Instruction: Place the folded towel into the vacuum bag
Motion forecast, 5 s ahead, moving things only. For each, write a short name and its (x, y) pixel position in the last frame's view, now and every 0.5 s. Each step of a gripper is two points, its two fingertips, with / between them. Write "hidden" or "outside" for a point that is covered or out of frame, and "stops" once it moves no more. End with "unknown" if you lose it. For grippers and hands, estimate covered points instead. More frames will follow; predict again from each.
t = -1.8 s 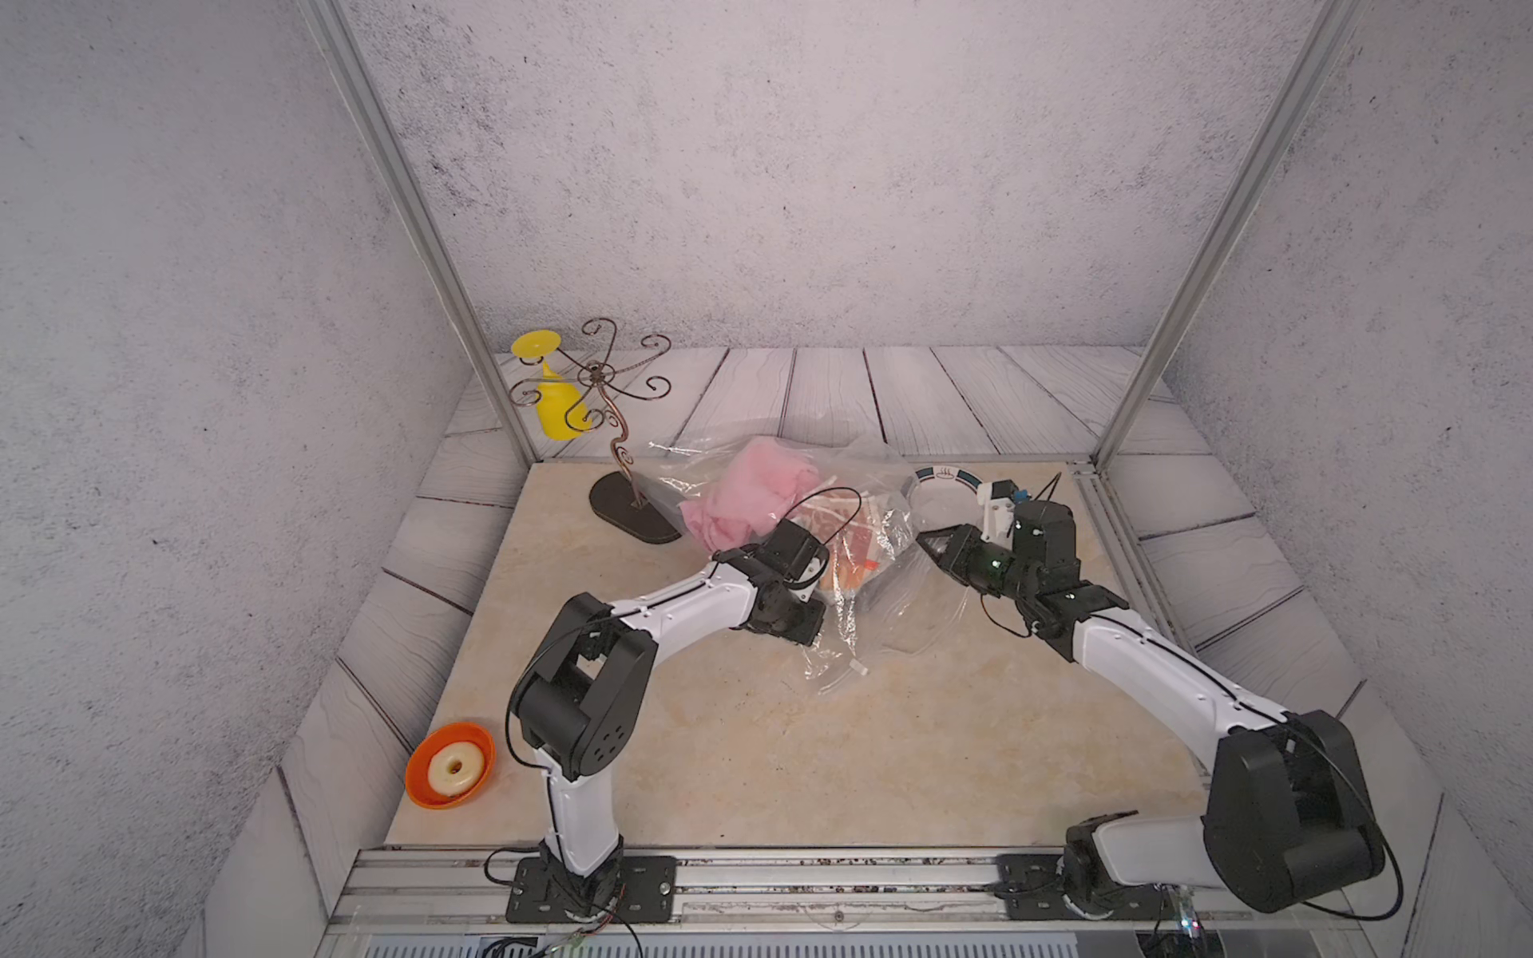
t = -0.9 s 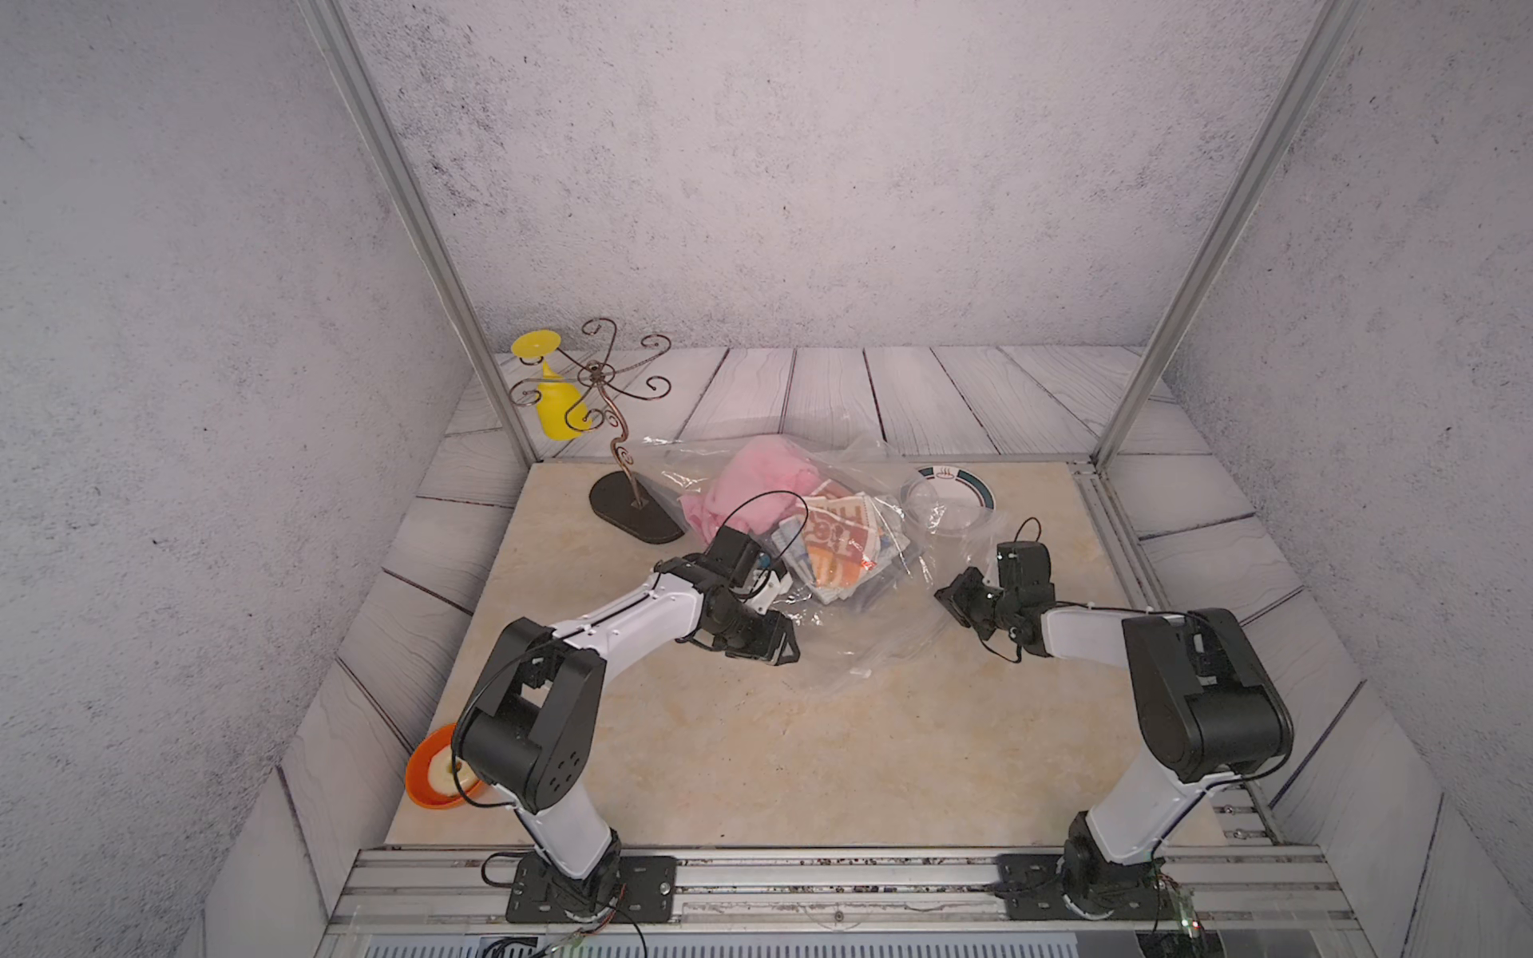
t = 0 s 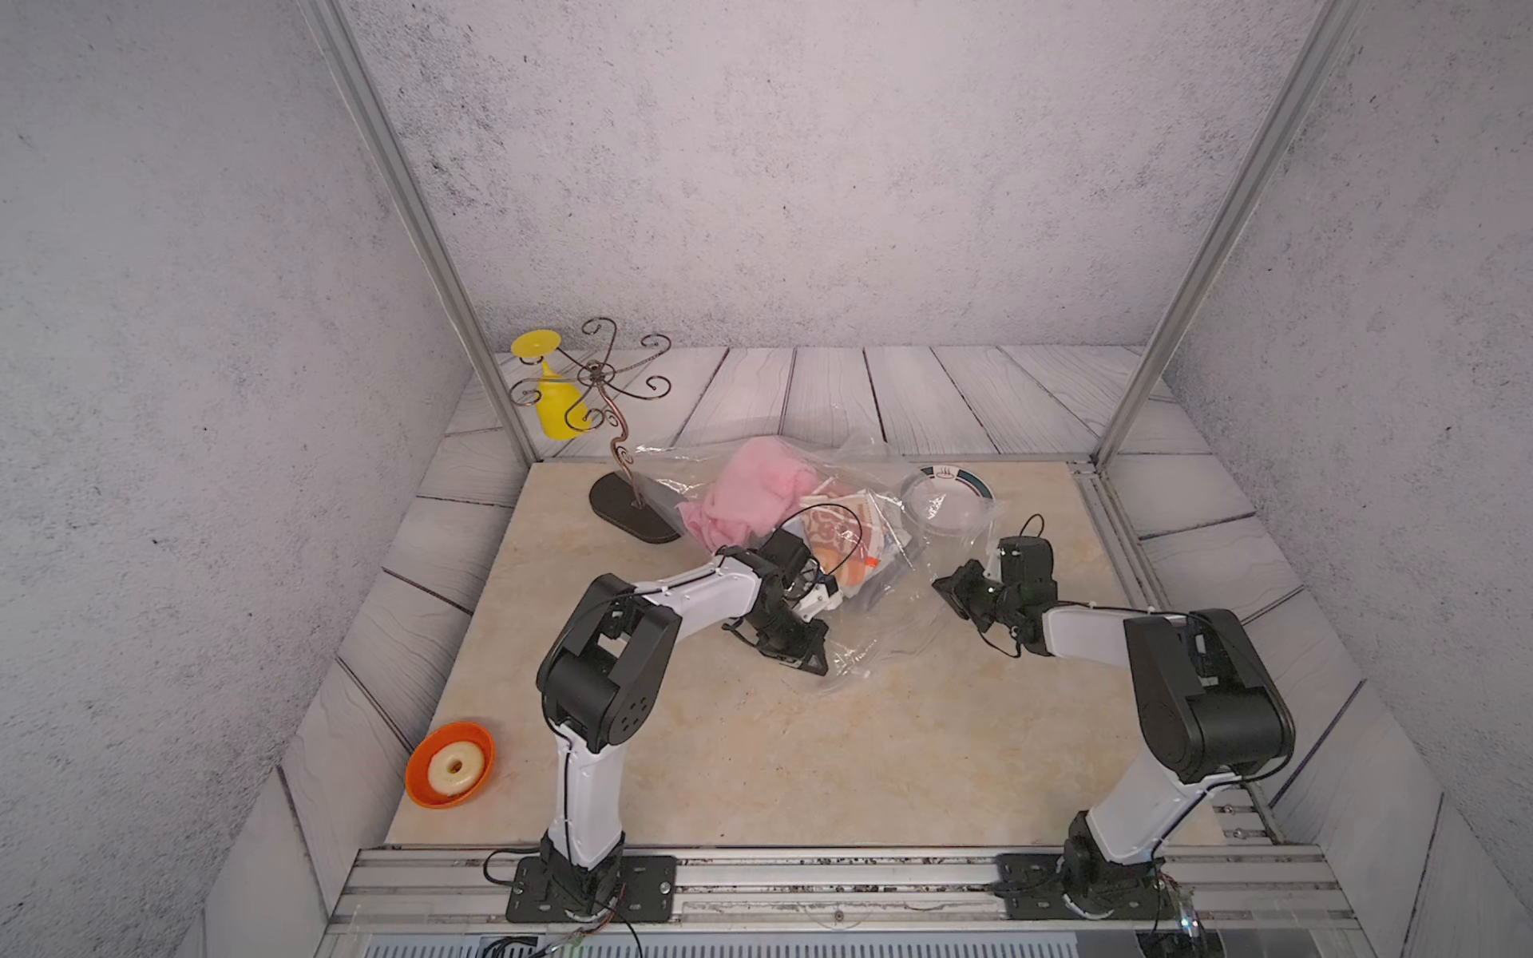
clear plastic vacuum bag: (819, 536) (817, 529) (814, 521) (812, 513) stops
robot's left gripper: (825, 673)/(826, 673) (839, 640)/(840, 640) (855, 612)/(857, 612) (853, 617)/(855, 617) (853, 616)/(854, 616) (852, 614)/(853, 614) (852, 615)/(853, 615) (817, 615)/(844, 632) (855, 609)/(878, 641) (866, 572)/(880, 592) (860, 585)/(862, 586)
robot's right gripper: (934, 584)/(935, 586) (927, 580)/(947, 596) (892, 610)/(910, 616) (883, 606)/(890, 609) (876, 605)/(882, 608) (878, 603)/(881, 604) (875, 592)/(877, 594) (883, 578)/(885, 579) (876, 568)/(878, 569) stops

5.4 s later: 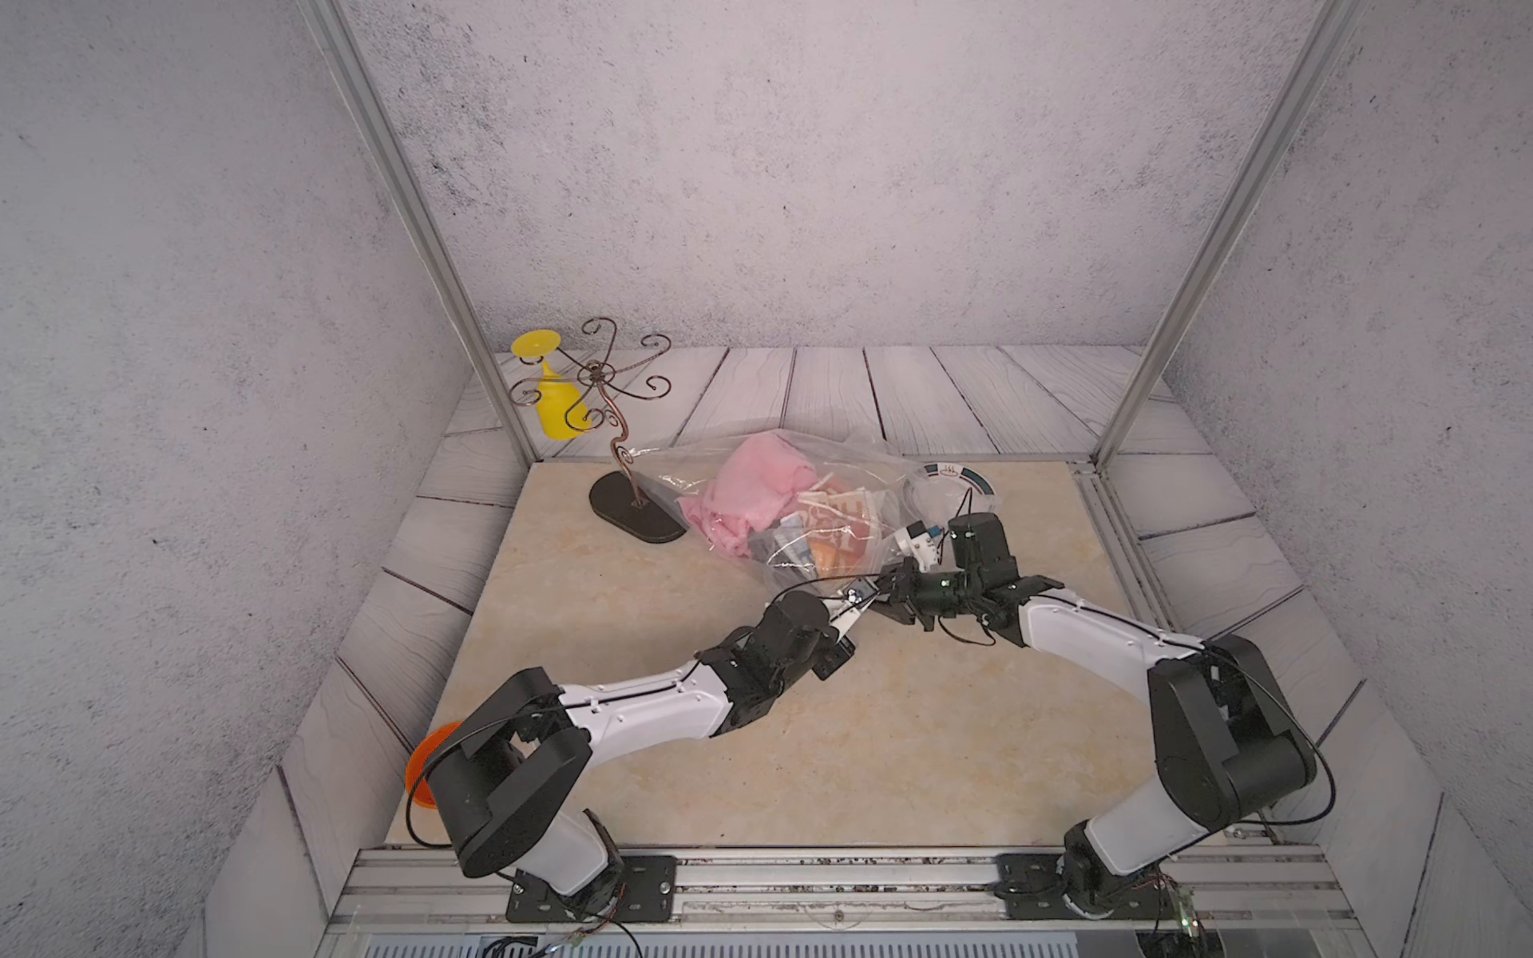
clear plastic vacuum bag: (795, 510) (798, 515) (801, 517) (804, 518) (807, 520) (800, 523) (796, 526) (781, 532) stops
orange patterned folded towel: (824, 532) (829, 534) (823, 536) (818, 539) (812, 541) (801, 545) (793, 551) (774, 563) stops
robot's left gripper: (844, 609)/(845, 611) (836, 615)/(838, 617) (829, 618)/(831, 619) (810, 607)/(812, 608) (747, 594)/(749, 594) (709, 606)/(711, 605) (702, 611)/(704, 610) (602, 633)/(655, 597) (601, 589)/(663, 575) (561, 587)/(619, 576) (560, 596)/(619, 584)
robot's right gripper: (859, 596)/(861, 598) (870, 601)/(872, 603) (887, 609)/(889, 612) (910, 611)/(912, 613) (917, 603)/(918, 605) (936, 599)/(937, 602) (959, 602)/(960, 604) (1039, 582)/(1062, 614) (1054, 577)/(1108, 607) (1032, 585)/(1093, 601) (1008, 580)/(1068, 587)

